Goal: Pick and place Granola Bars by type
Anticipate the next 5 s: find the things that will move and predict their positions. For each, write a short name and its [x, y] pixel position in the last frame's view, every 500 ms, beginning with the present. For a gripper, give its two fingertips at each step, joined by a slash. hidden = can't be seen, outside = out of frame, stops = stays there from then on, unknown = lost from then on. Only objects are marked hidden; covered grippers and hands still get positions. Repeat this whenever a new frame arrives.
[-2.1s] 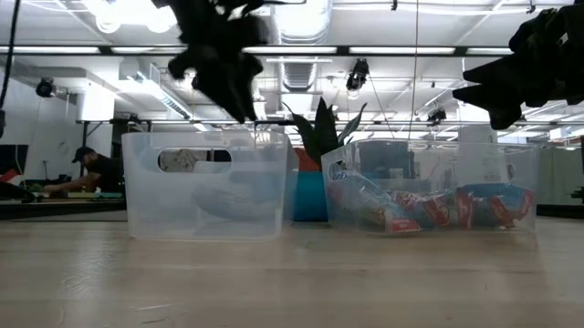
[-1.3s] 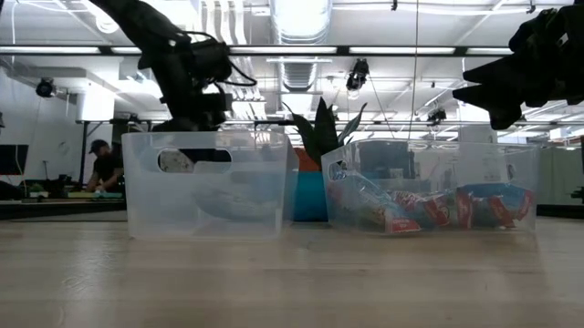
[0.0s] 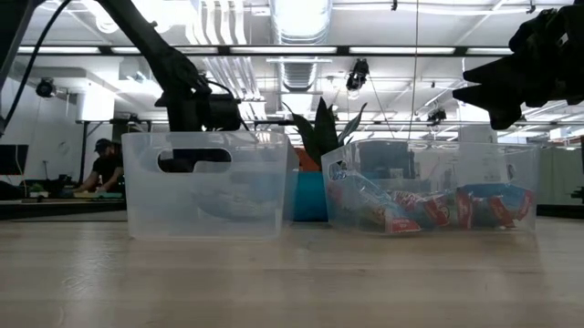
yellow-green granola bar: hidden hidden hidden hidden [171, 145] [176, 124] [221, 121] [269, 142] hidden hidden hidden
robot's left gripper: [204, 211]/[197, 213] [202, 213]/[200, 214] [197, 208]/[196, 208] [197, 180]/[196, 180] [190, 142]/[190, 142] [190, 126]/[192, 126] [243, 115]/[244, 114] [287, 139]/[289, 139] [300, 166]/[302, 166] [306, 183]/[307, 182] [305, 190]/[310, 189]

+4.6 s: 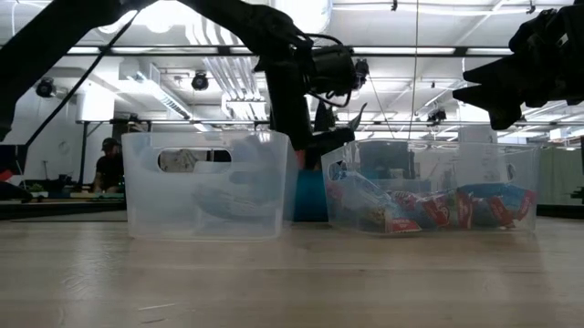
robot's left gripper: [306, 189]/[308, 189] [304, 187]/[310, 185] [299, 184]/[318, 180] [289, 166]/[312, 161] [295, 124]/[313, 119] [263, 74]/[265, 64] [195, 122]/[179, 124] [191, 155]/[175, 160] [198, 170]/[187, 174] [198, 190]/[184, 192] [198, 207]/[184, 209]

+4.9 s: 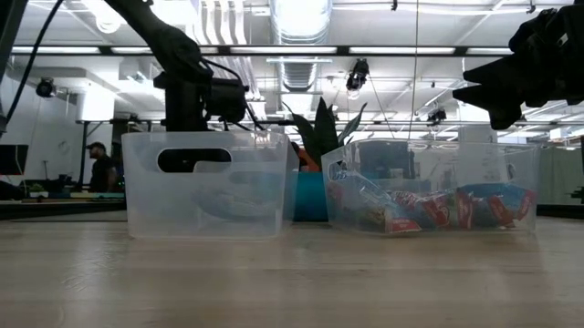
silver and dark blue granola bar: hidden hidden hidden hidden [178, 139] [141, 136] [160, 126] [194, 115] [236, 151] [240, 190] [240, 202]
robot's left gripper: [198, 204]/[183, 207] [194, 210]/[188, 210] [192, 208]/[191, 208] [199, 178]/[198, 178] [191, 135]/[191, 135] [161, 126]/[160, 126] [152, 126]/[151, 126] [218, 108]/[218, 108] [261, 148]/[261, 148] [268, 184]/[268, 184] [273, 196]/[274, 196]

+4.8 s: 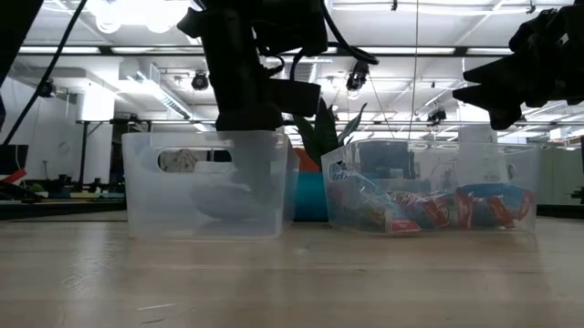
robot's left gripper: [272, 196]/[272, 196] [273, 193]/[275, 194] [259, 167]/[259, 167] [220, 116]/[201, 109] [72, 56]/[7, 37] outside outside outside outside outside outside

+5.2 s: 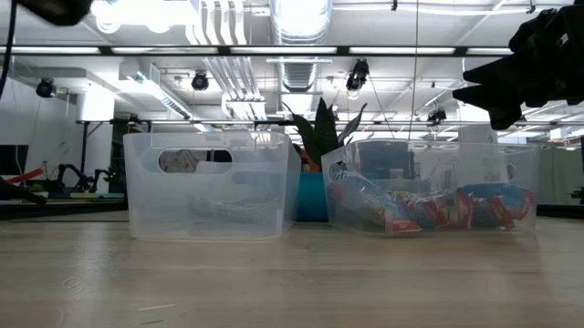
blue granola bar: hidden [172, 54] [229, 112] [237, 153] [231, 188] [225, 202] [219, 208] stops
robot's left gripper: outside [169, 57]/[169, 57] [228, 116]/[228, 116] [240, 160]/[240, 160] [233, 185]/[233, 185] [222, 202]/[222, 202] [220, 204]/[219, 202] [243, 166]/[242, 165] [208, 119]/[203, 115] [115, 97]/[98, 89] outside

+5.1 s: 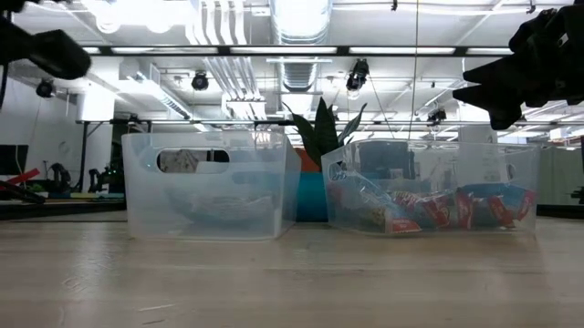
white and orange granola bar: hidden hidden hidden hidden hidden hidden hidden [84, 77] [209, 100] [253, 123] [276, 144]
robot's left gripper: outside outside outside outside outside outside outside [122, 70]/[122, 69] [245, 97]/[246, 97] [296, 123]/[297, 122] [290, 146]/[290, 145]

